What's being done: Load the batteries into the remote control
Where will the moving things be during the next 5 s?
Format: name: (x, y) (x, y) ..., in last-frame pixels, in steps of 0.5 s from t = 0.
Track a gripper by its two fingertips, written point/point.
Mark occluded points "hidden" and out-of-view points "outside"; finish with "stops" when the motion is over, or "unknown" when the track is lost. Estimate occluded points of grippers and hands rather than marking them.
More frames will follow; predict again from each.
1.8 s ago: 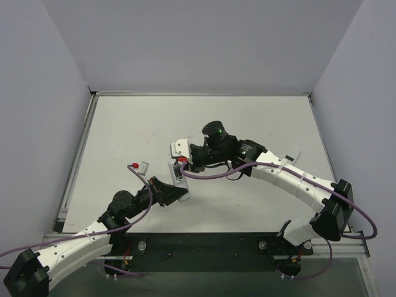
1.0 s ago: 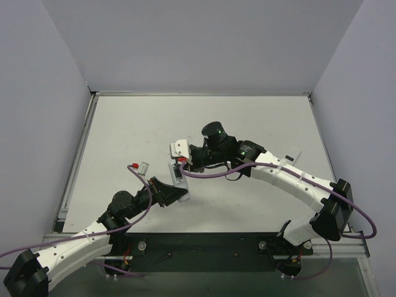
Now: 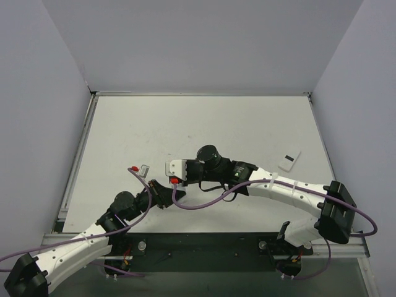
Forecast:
robot's right gripper: (175, 172)/(175, 168) (172, 170)/(172, 168) (174, 171)/(174, 168) (175, 177)/(176, 171) (179, 170)/(187, 156) (172, 170)/(179, 164) (172, 175)/(177, 171) (173, 177)/(176, 174) (174, 175)/(179, 170) (173, 165)/(177, 161) (173, 164)/(176, 162)

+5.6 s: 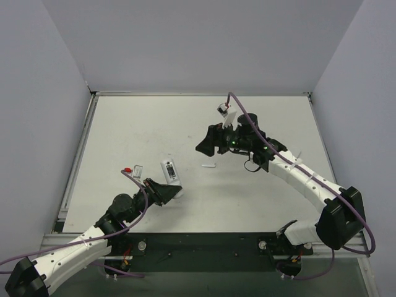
white battery cover: (209, 165) (209, 165) (209, 165) (209, 165) hidden hidden (213, 165) hidden hidden hidden (220, 170)
robot's right gripper: (196, 149)/(207, 143) (207, 157)/(218, 151) (203, 165)/(213, 157) (196, 170)/(203, 161) (201, 184)/(207, 174) (211, 188)/(218, 180) (208, 169)/(225, 164) (208, 165)/(222, 163) (210, 165)/(220, 163) (211, 163)/(215, 163) (209, 167)/(219, 165)

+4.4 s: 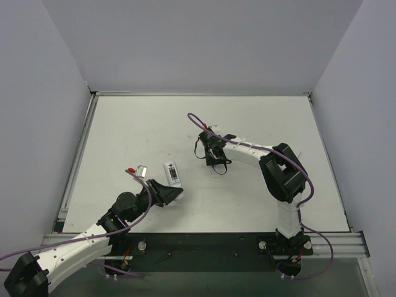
white battery cover: hidden (220, 170) (221, 170) (222, 173) (222, 178) stops
robot's right gripper: (211, 163)/(216, 163) (210, 166)/(217, 164) (213, 168)/(225, 161) (215, 173)/(228, 167) (213, 179)/(225, 174) (214, 181)/(223, 175) (213, 181)/(220, 175) (212, 180)/(218, 175) (213, 180)/(217, 176) (214, 179)/(219, 175) (218, 173)/(226, 170)

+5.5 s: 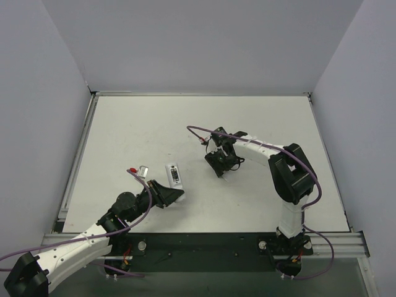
white remote control: (175, 182) (175, 182) (175, 182) (176, 182) (179, 180) (183, 178) (182, 177) stops
white battery cover: (225, 177) (225, 177) (224, 177) (224, 176) (222, 168) (219, 160) (204, 163) (189, 167) (181, 168) (179, 168) (178, 169)
robot's left gripper: (181, 190)/(183, 190) (181, 190)/(183, 190) (181, 190)/(183, 190) (181, 190)/(183, 190) (183, 192)/(185, 192) (187, 186)/(190, 187) (187, 182)/(190, 183) stops
robot's right gripper: (219, 176)/(226, 170) (218, 176)/(224, 169) (217, 176)/(222, 171) (218, 176)/(221, 172) (217, 166)/(222, 162) (213, 151)/(219, 149) (196, 156)/(201, 153) (182, 159)/(188, 156) (178, 160)/(184, 157) (178, 161)/(184, 158) (176, 164)/(183, 161)

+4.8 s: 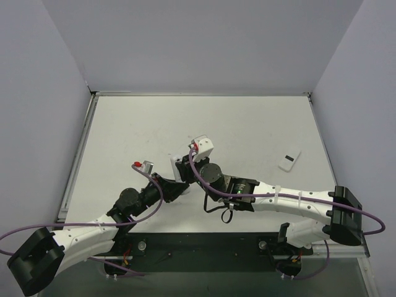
robot's right gripper: (177, 163)/(183, 160) (176, 164)/(182, 162) (175, 164)/(181, 161) (175, 164)/(181, 161) (175, 163)/(181, 161) (175, 163)/(182, 161) (172, 166)/(187, 160) (168, 163)/(191, 149) (187, 157)/(200, 150) (181, 158)/(186, 155) (179, 160)/(181, 159)

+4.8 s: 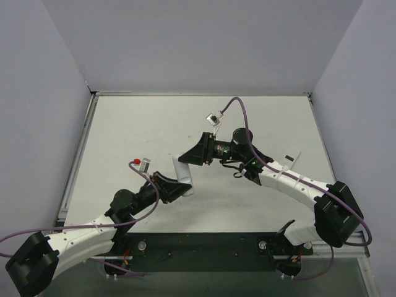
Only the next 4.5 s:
white remote control: (183, 176) (183, 175) (183, 175) (182, 175) (181, 175) (181, 176) (195, 174) (241, 167) (251, 169) (254, 171)
robot's left gripper: (190, 183)/(191, 184) (190, 183)/(191, 184) (191, 184)/(192, 185) (189, 183)/(190, 184) (188, 183)/(190, 183) (188, 183)/(190, 184) (184, 183)/(189, 184) (169, 184)/(180, 184) (154, 178)/(170, 177) (140, 166)/(159, 163)
robot's right gripper: (179, 159)/(183, 157) (178, 161)/(180, 160) (179, 162)/(180, 161) (181, 162)/(187, 157) (178, 172)/(191, 164) (173, 169)/(184, 162) (179, 168)/(189, 163) (237, 153)/(247, 153) (250, 163)/(259, 165) (252, 144)/(274, 148)

